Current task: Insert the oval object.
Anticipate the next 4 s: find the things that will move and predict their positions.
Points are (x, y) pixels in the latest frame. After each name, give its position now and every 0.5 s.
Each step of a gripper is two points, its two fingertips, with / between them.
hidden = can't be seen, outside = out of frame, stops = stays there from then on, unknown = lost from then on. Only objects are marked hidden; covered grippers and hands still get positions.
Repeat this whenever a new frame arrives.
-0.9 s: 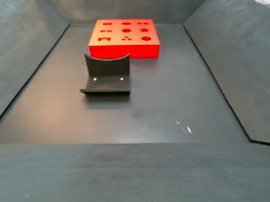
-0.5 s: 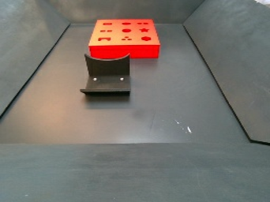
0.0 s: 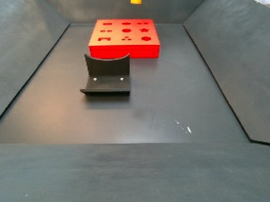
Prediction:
yellow oval peg: (136, 0) (130, 0) (125, 0) (125, 3) (124, 6) (124, 9) (126, 11) (127, 16) (127, 20)
robot gripper: outside outside outside outside outside (119, 3)/(130, 2) (120, 6)/(132, 5) (122, 11)/(133, 10) (121, 16)/(132, 14)

